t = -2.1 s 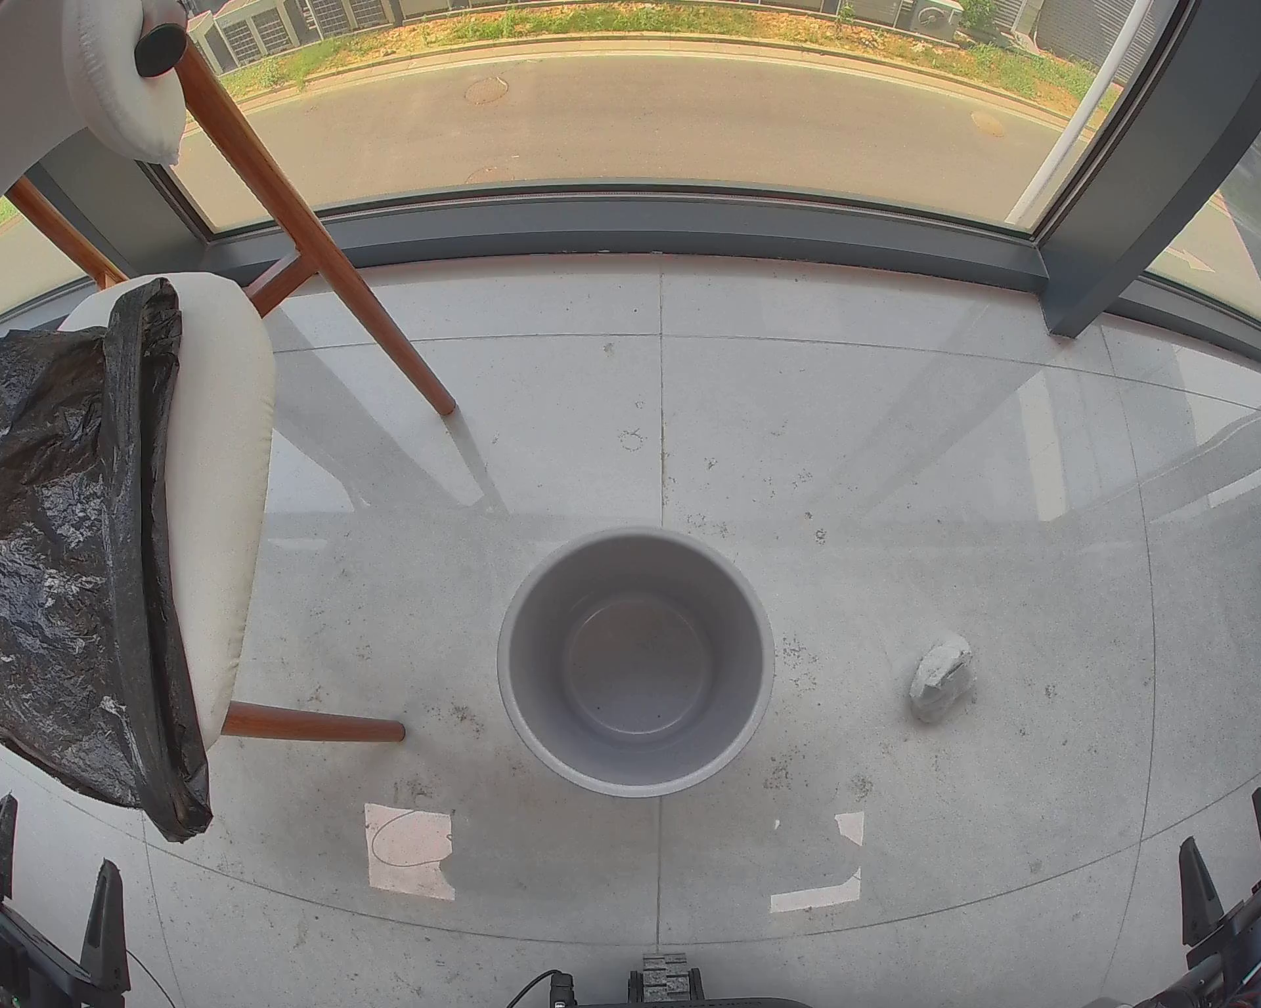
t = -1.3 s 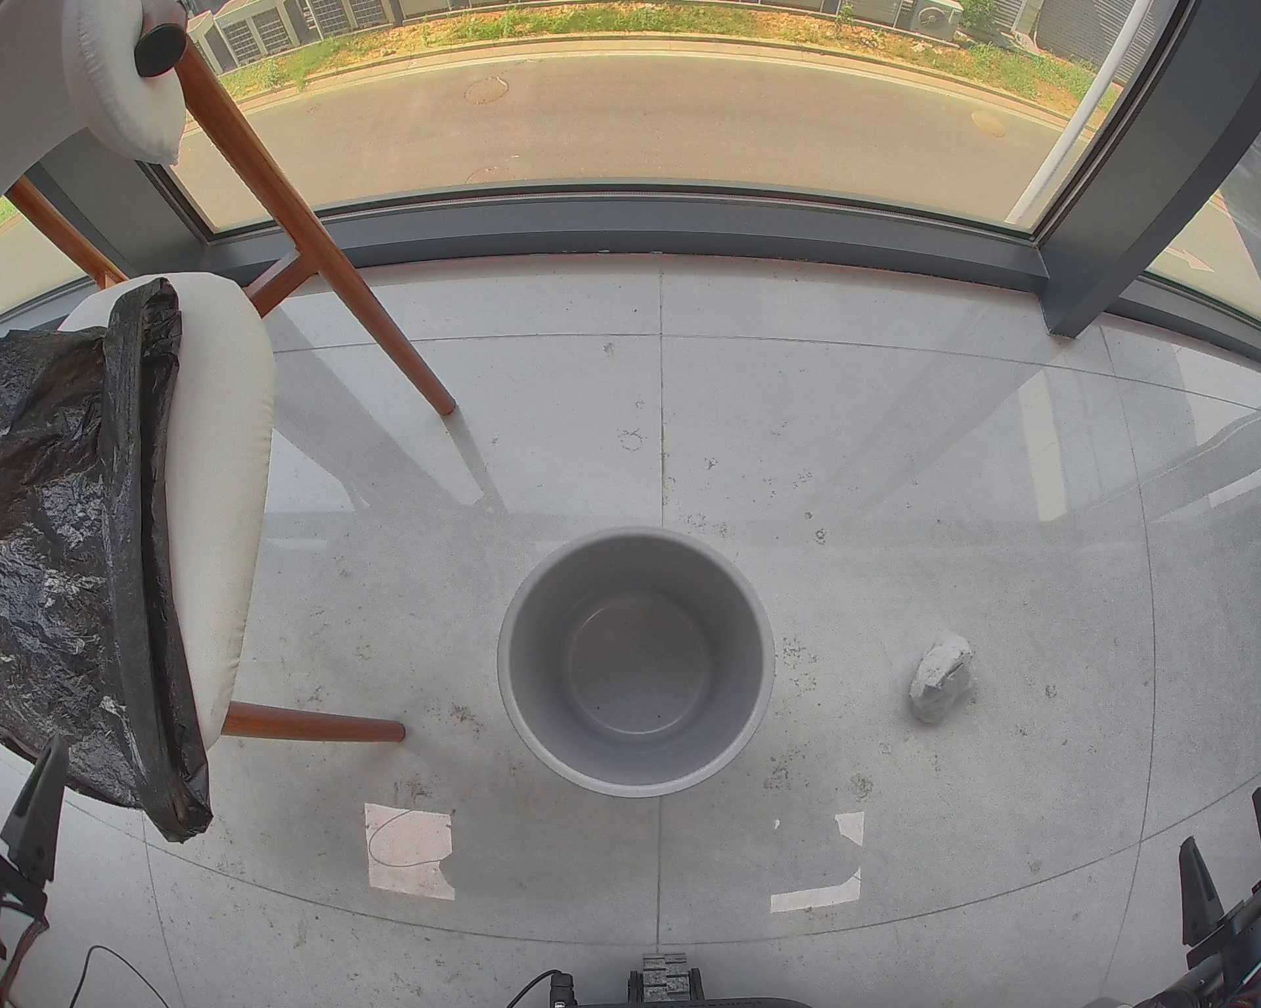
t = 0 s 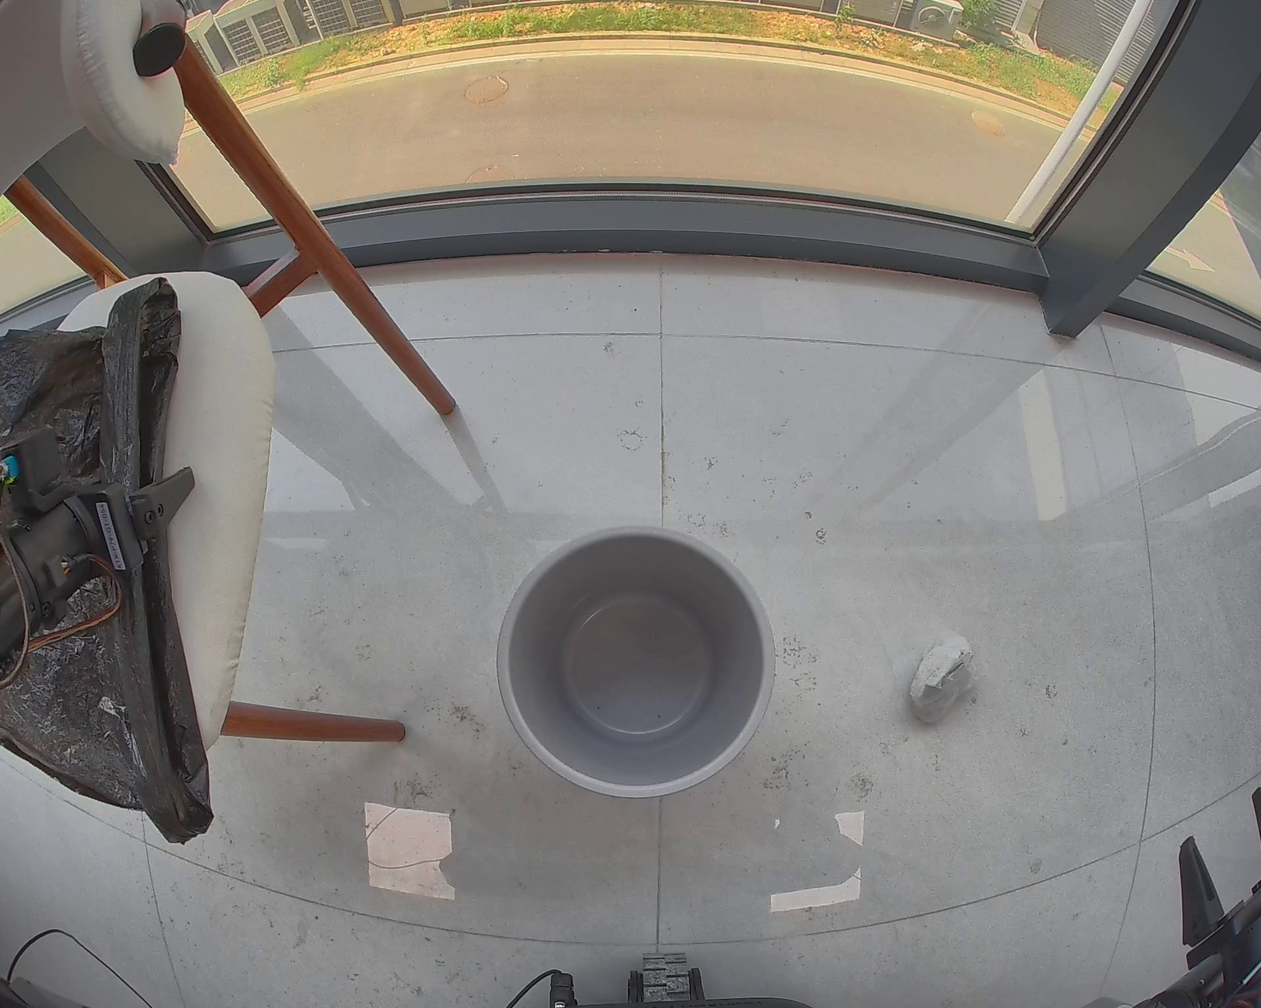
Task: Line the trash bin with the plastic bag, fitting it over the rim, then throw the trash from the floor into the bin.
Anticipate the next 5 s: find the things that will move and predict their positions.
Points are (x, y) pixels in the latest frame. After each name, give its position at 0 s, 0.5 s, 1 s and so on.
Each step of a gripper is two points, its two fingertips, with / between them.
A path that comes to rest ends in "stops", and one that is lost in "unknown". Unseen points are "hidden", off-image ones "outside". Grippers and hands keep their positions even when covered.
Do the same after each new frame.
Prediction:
black plastic bag: (87, 561) (87, 563) (122, 559) (188, 526) (355, 512) (522, 561) (725, 541) (778, 634) (717, 628) (655, 622) (630, 626)
robot's left gripper: (102, 490)/(187, 478) (154, 518)/(164, 517) (197, 524)/(204, 526) (237, 514)/(241, 519) (411, 608)/(414, 621) (586, 698)/(590, 713) (822, 614)/(829, 625) (837, 685)/(842, 694) (673, 714)/(678, 722) (609, 699)/(614, 708) (602, 711)/(607, 720)
robot's right gripper: (1188, 840)/(1255, 797) (1188, 840)/(1255, 797) (1188, 840)/(1255, 797) (1188, 840)/(1255, 797) (1183, 846)/(1252, 797) outside (1260, 477)/outside (1225, 468)/(1233, 500) (1151, 486)/(1186, 494) (1011, 424)/(1064, 432) (855, 469)/(859, 469)

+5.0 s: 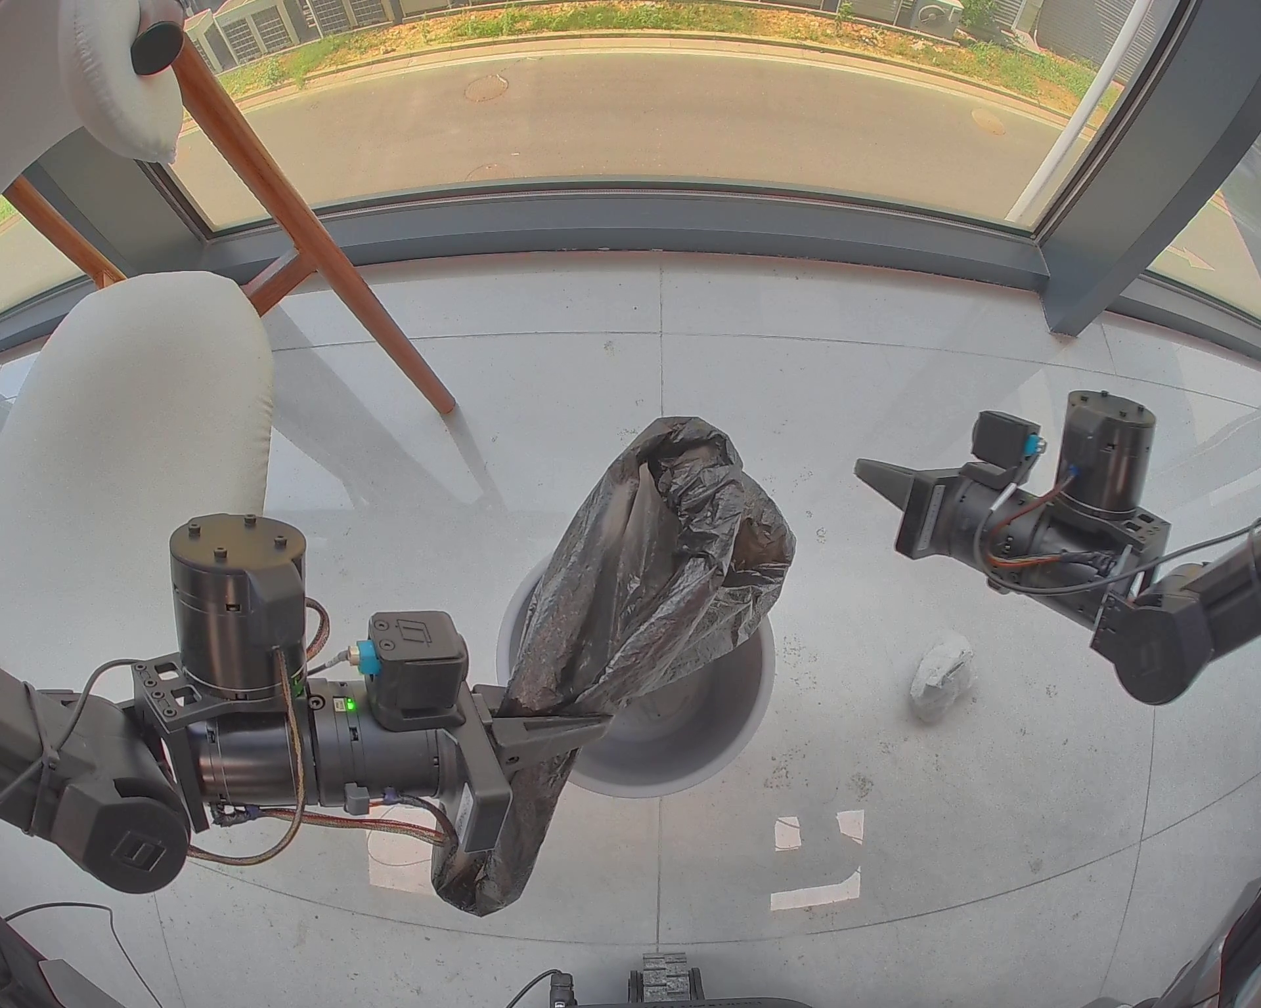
black plastic bag: (630, 626) (604, 648) (571, 669) (575, 669) (601, 665) (622, 668) (629, 672) (638, 671) (654, 661) (664, 661) (674, 671)
robot's left gripper: (602, 711)/(607, 720) (593, 725)/(598, 735) (573, 738)/(578, 748) (572, 722)/(578, 730) (611, 705)/(617, 713) (632, 706)/(638, 714) (641, 716)/(647, 724) (641, 683)/(658, 701) (623, 654)/(713, 739) (598, 622)/(697, 694) (626, 676)/(631, 680)
robot's right gripper: (855, 469)/(859, 469) (685, 570)/(689, 570) (625, 668)/(629, 667) (655, 630)/(659, 629) (750, 503)/(837, 518) (688, 567)/(786, 568) (665, 598)/(718, 597) (717, 561)/(722, 561) (741, 525)/(746, 525) (758, 534)/(762, 534) (779, 547)/(784, 547)

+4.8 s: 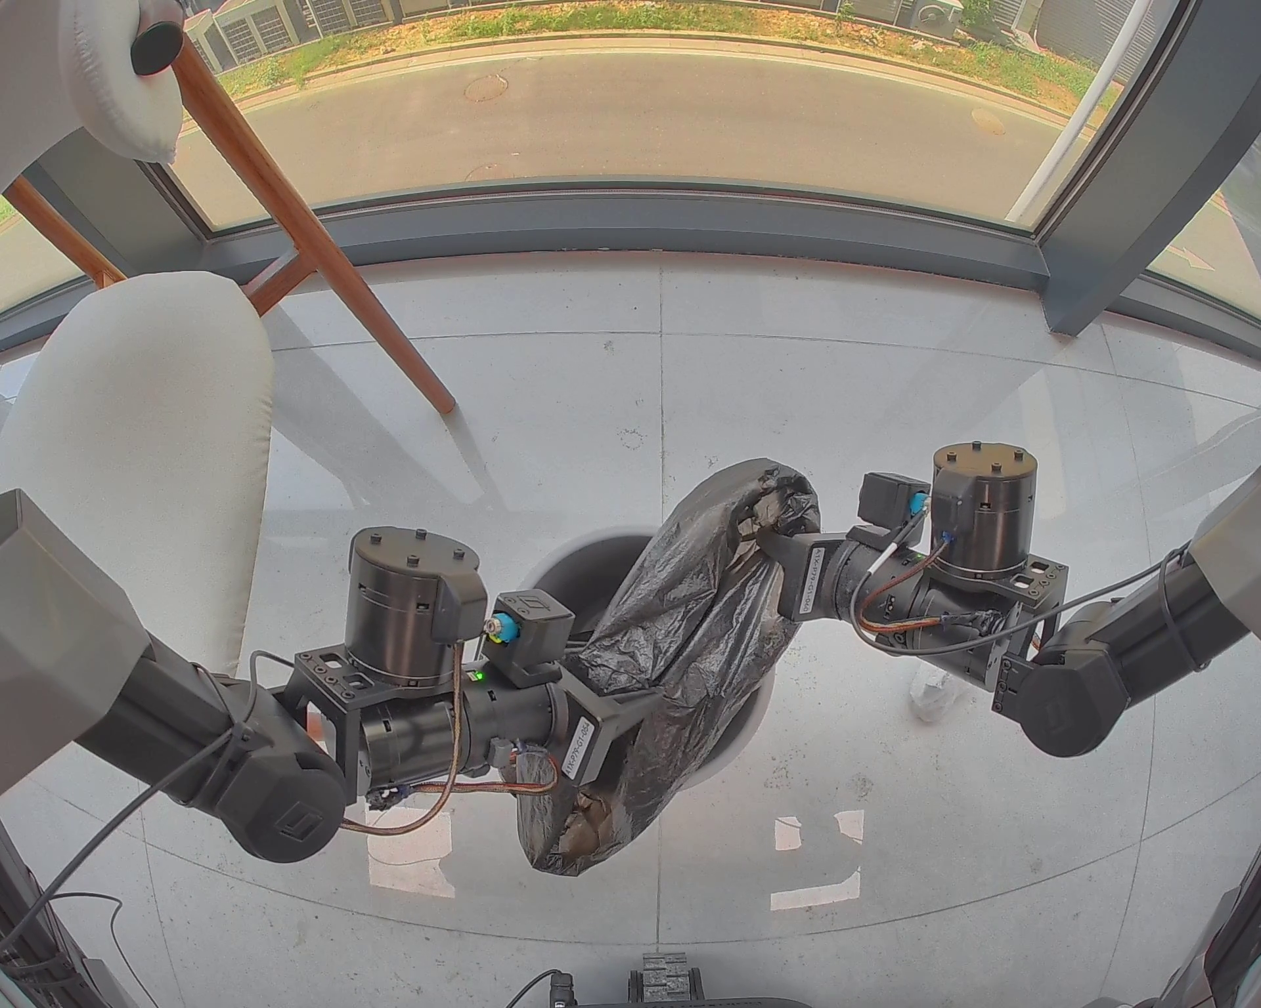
black plastic bag: (668, 663) (684, 681) (683, 695) (682, 708) (677, 707) (655, 659) (647, 649) (630, 653) (633, 665) stops
robot's left gripper: (605, 657)/(655, 694) (621, 662)/(626, 666) (628, 666)/(634, 669) (666, 735)/(671, 739) (629, 694)/(634, 697) (562, 574)/(568, 576) (533, 553)/(538, 555) (463, 544)/(477, 548) (385, 590)/(484, 621) (394, 581)/(499, 626) (403, 575)/(510, 625)
robot's right gripper: (761, 538)/(765, 538) (806, 571)/(810, 569) (804, 587)/(807, 585) (795, 649)/(799, 647) (789, 619)/(792, 617) (775, 552)/(778, 550) (765, 520)/(833, 499) (837, 510)/(904, 494) (942, 506)/(1004, 505) (950, 605)/(1010, 606) (948, 656)/(1011, 667)

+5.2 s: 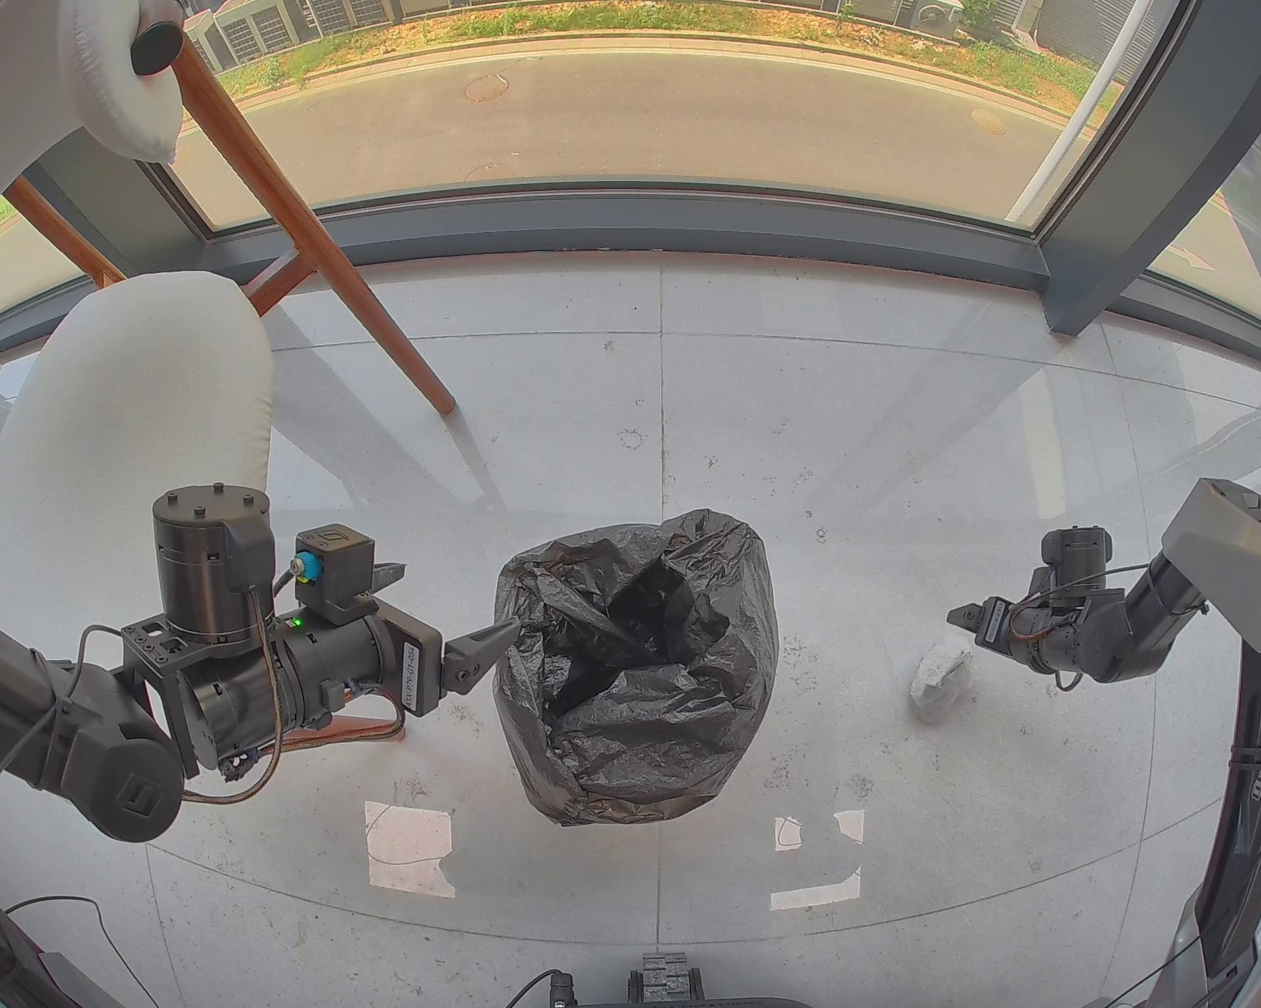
crumpled white plastic trash: (942, 677) (942, 677) (938, 675) (964, 623) (916, 568) (782, 595) (678, 591) (646, 591) (615, 618) (638, 652) (645, 654)
robot's left gripper: (404, 576)/(511, 626) (406, 581)/(514, 631) (413, 582)/(519, 631) (412, 585)/(518, 634) (418, 583)/(526, 634) (284, 553)/(394, 592) (8, 599)/(85, 587) (23, 796)/(98, 813) (79, 840)/(169, 904) (75, 840)/(167, 903) (62, 844)/(151, 890)
robot's right gripper: (953, 620)/(1014, 646) (922, 638)/(979, 674) (946, 656)/(950, 659) (982, 607)/(986, 611) (920, 511)/(925, 516) (757, 580)/(764, 582) (673, 561)/(682, 562) (641, 561)/(649, 562) (605, 528)/(686, 541) (806, 434)/(889, 475) (1130, 500)/(1177, 541)

